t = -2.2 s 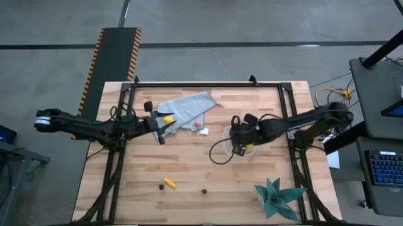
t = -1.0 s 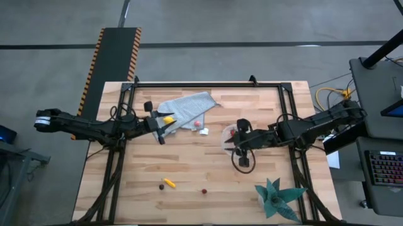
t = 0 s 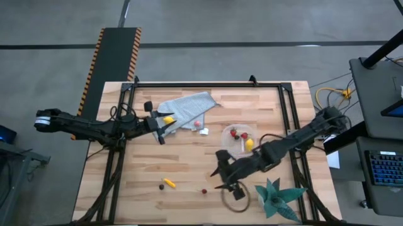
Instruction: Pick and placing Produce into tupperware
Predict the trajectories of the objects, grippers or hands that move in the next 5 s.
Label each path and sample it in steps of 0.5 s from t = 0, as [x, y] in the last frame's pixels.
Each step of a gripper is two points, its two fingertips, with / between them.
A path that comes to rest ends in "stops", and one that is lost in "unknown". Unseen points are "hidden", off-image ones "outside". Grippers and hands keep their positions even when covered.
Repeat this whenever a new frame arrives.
robot's right gripper: [215, 186]/[211, 176] [206, 193]/[202, 181] [204, 195]/[202, 184] [204, 195]/[204, 184] [204, 196]/[203, 185] [204, 196]/[204, 186] [205, 196]/[204, 187] [205, 194]/[205, 190] [205, 194]/[205, 193] [207, 187]/[207, 187] [220, 158]/[220, 157]

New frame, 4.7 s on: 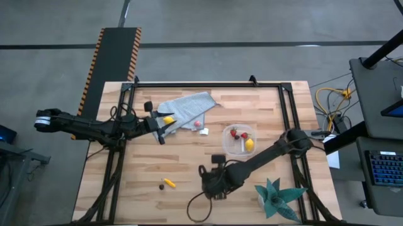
robot's right gripper: [212, 176]/[212, 176] [225, 146]/[225, 145] [239, 126]/[239, 126] [239, 131]/[240, 131] [241, 130]/[242, 130] [242, 132]/[242, 132] [241, 133]/[241, 132] [240, 134]/[241, 131] [238, 133]/[239, 130] [227, 134]/[227, 130] [218, 142]/[218, 139]

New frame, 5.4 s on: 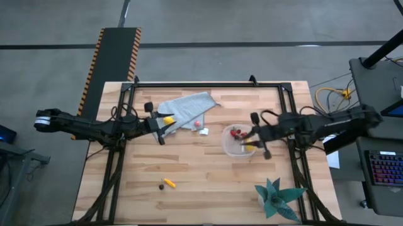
robot's left gripper: [174, 115]/[176, 121] [174, 114]/[177, 120] [174, 113]/[177, 119] [174, 113]/[177, 119] [174, 112]/[177, 118] [169, 105]/[173, 112] [171, 110]/[171, 120] [168, 107]/[168, 116] [170, 115]/[169, 124] [168, 113]/[168, 122] [169, 117]/[167, 126]
robot's right gripper: [238, 143]/[237, 140] [252, 135]/[251, 132] [259, 129]/[259, 126] stops

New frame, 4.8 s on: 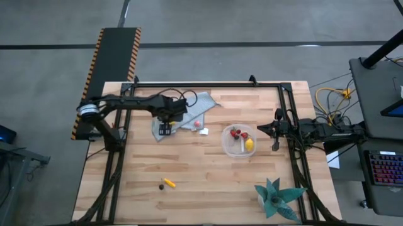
yellow lemon: [169, 120] hidden hidden hidden hidden hidden hidden [215, 121] [224, 126] [231, 134] [233, 137]
robot's left gripper: [169, 116]/[168, 125] [171, 117]/[169, 125] [170, 118]/[169, 127] [171, 118]/[169, 126] [170, 119]/[169, 125] [172, 116]/[171, 122] [192, 112]/[190, 120] [211, 117]/[208, 125] [225, 122]/[222, 130] [232, 131]/[228, 138] [236, 136]/[232, 142]

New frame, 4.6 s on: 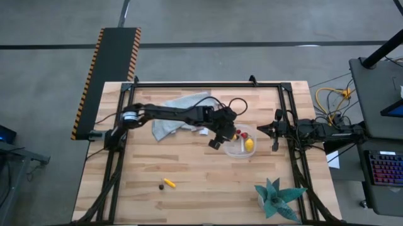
robot's left gripper: [234, 133]/[230, 139] [236, 137]/[232, 143] [235, 137]/[231, 143] [236, 135]/[231, 143] [232, 130]/[228, 137] [218, 125]/[214, 133] [207, 116]/[204, 124] [197, 117]/[195, 125] [199, 119]/[198, 126] stops

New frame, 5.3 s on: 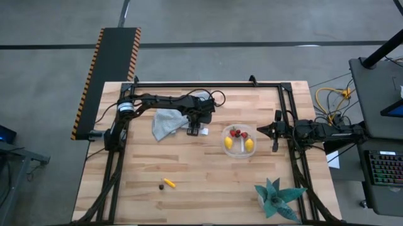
robot's left gripper: [198, 121]/[198, 125] [198, 120]/[198, 122] [202, 117]/[202, 119] [216, 123]/[215, 125] [227, 126]/[226, 127] [232, 132]/[231, 134] [233, 135]/[232, 136] [233, 134]/[232, 136] [233, 133]/[231, 136] [234, 132]/[229, 138] [233, 126]/[227, 136]

